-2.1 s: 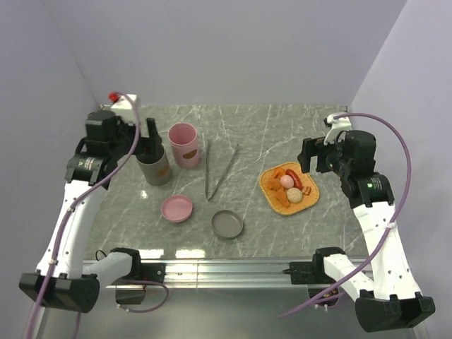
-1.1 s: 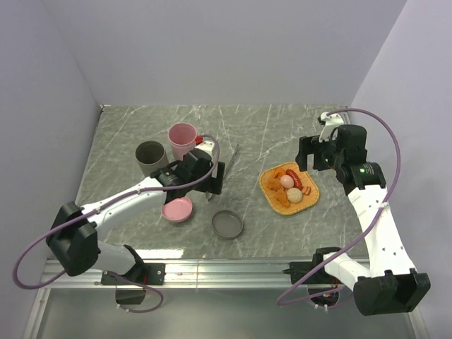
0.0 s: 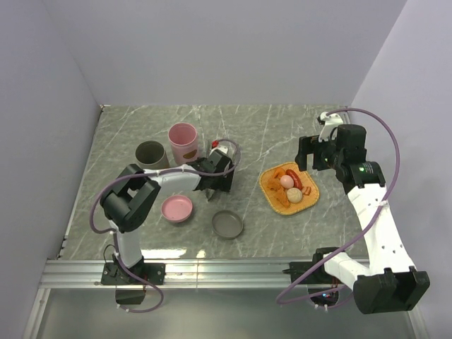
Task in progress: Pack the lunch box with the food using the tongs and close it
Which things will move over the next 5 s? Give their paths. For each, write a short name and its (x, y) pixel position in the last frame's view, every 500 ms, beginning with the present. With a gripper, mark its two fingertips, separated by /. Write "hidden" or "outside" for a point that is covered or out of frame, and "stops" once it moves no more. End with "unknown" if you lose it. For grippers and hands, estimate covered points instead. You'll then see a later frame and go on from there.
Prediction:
metal tongs: (218, 170) (219, 169) (222, 168) (224, 167) (224, 167) (223, 166) (221, 165) (222, 165) (223, 169) (222, 174) (230, 163)
robot's left gripper: (204, 181)/(225, 186) (208, 174)/(229, 179) (210, 172)/(230, 179) (211, 171)/(231, 178) (212, 169)/(232, 176) (212, 165)/(231, 172) (211, 165)/(230, 171) (212, 166)/(231, 173) (216, 168)/(231, 174) (212, 178)/(224, 187) (223, 163)/(234, 173)

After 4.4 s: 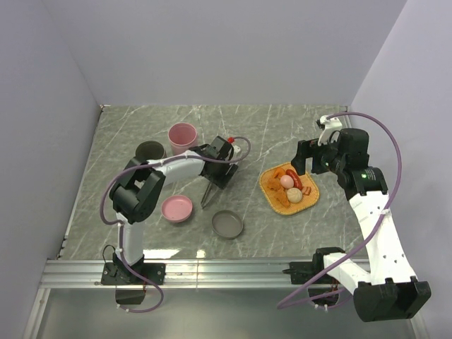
metal tongs: (220, 177) (229, 164) (233, 161) (234, 165) (234, 169) (233, 175) stops
robot's left gripper: (212, 178)/(224, 186) (221, 164)/(232, 174) (226, 158)/(235, 167) (231, 167)/(238, 175) (233, 170)/(238, 179) (233, 175)/(237, 183) (233, 176)/(237, 184) (234, 179)/(237, 187) (234, 180)/(238, 187) (228, 174)/(232, 183) (228, 173)/(232, 185)
robot's right gripper: (292, 162)/(316, 156) (294, 159)/(318, 152) (292, 164)/(315, 146) (255, 195)/(261, 165) (246, 192)/(248, 168) (244, 180)/(245, 169) (244, 181)/(244, 173) (244, 182)/(245, 174) (245, 188)/(247, 165) (263, 179)/(277, 153) (288, 169)/(311, 155)

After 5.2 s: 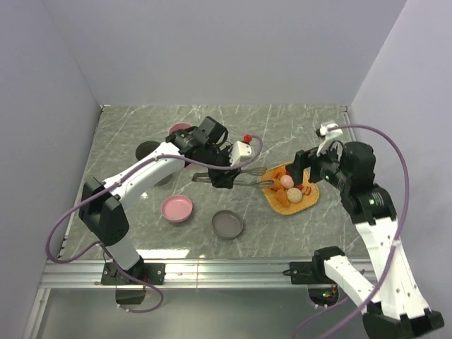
metal tongs: (234, 178) (237, 178) (242, 176) (245, 176) (246, 176) (244, 173) (231, 162) (188, 147) (138, 158) (130, 171) (130, 171)
orange fried chicken piece: (274, 184) (274, 184) (274, 184) (275, 185) (275, 185) (273, 183) (264, 165) (225, 133) (168, 128) (154, 142) (151, 151)
robot's left gripper: (230, 174)/(232, 187) (234, 173)/(233, 186) (239, 170)/(238, 183) (244, 174)/(241, 187) (244, 175)/(242, 184) (241, 171)/(240, 179) (232, 166)/(233, 174) (182, 142)/(187, 150) (130, 157)/(139, 162) (125, 172)/(133, 176) (122, 174)/(132, 178)
robot's right gripper: (287, 166)/(309, 156) (301, 140)/(320, 138) (305, 136)/(322, 136) (306, 136)/(322, 136) (307, 135)/(323, 136) (306, 136)/(322, 136) (306, 135)/(322, 135) (305, 138)/(321, 138) (305, 139)/(321, 139) (305, 142)/(323, 140) (305, 143)/(322, 141)

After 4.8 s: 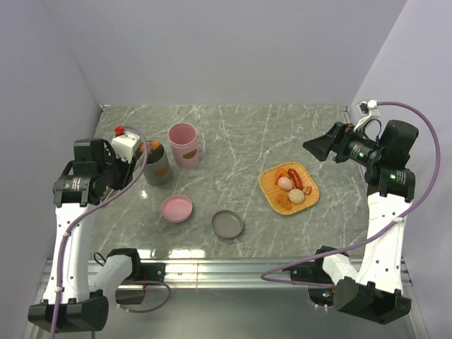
metal tongs: (130, 172) (130, 169) (160, 161) (209, 171) (238, 182) (248, 185) (252, 185) (255, 186) (257, 186) (258, 182) (212, 151)
orange fried chicken piece: (150, 146) (152, 159) hidden hidden hidden hidden hidden hidden hidden hidden hidden
orange fried chicken piece: (284, 201) (284, 201) (284, 201) (284, 201) (284, 201) (284, 201) (285, 200) (286, 200) (286, 200) (287, 192) (245, 144)
robot's left gripper: (123, 174)/(132, 178) (121, 170)/(135, 176) (139, 153)/(152, 163) (208, 165)/(212, 180) (238, 180)/(236, 194) (249, 177)/(245, 191) (253, 182)/(248, 195) (255, 181)/(251, 194) (255, 184)/(252, 192) (252, 178)/(250, 186) (215, 151)/(217, 159)
robot's right gripper: (305, 143)/(322, 141) (304, 143)/(321, 141) (304, 138)/(319, 139) (306, 129)/(321, 131) (306, 128)/(322, 130) (307, 127)/(323, 129) (307, 127)/(323, 129) (307, 127)/(322, 129) (307, 127)/(322, 129) (307, 127)/(322, 129) (309, 126)/(326, 129)

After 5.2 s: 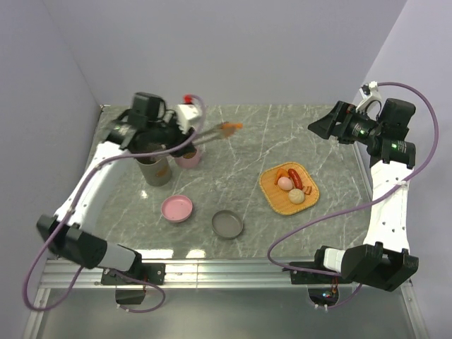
metal tongs: (196, 140) (154, 150) (140, 163) (130, 170) (135, 152) (195, 152) (237, 166) (255, 173) (258, 177) (254, 182) (254, 181)
orange fried chicken piece: (231, 128) (186, 126) (166, 138) (150, 151) (154, 161) hidden hidden hidden hidden hidden hidden
robot's left gripper: (192, 142)/(196, 149) (135, 159)/(144, 163) (125, 173)/(134, 176) (123, 175)/(135, 179) (125, 155)/(139, 161) (189, 148)/(197, 162) (236, 161)/(238, 175) (253, 167)/(254, 180) (257, 173)/(257, 186) (251, 180)/(250, 192) (252, 181)/(252, 190)

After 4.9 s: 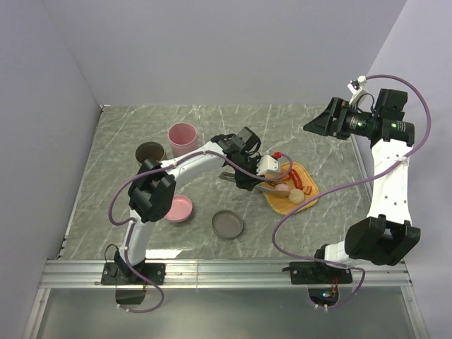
metal tongs: (255, 183) (250, 167) (189, 139) (145, 149) (148, 150) (161, 147) (206, 154) (249, 179) (261, 194) (269, 193) (270, 195)
pink egg: (282, 190) (282, 169) (223, 125) (173, 127) (174, 133) (180, 143) hidden (183, 146) stops
robot's left gripper: (252, 181)/(252, 190) (247, 165)/(248, 174) (168, 129)/(175, 136) (145, 152)/(151, 156) (145, 152)/(154, 157) (150, 146)/(159, 151) (203, 154)/(209, 166) (249, 177)/(252, 192) (257, 191)/(260, 205) (264, 188)/(267, 202) (264, 193)/(268, 206)

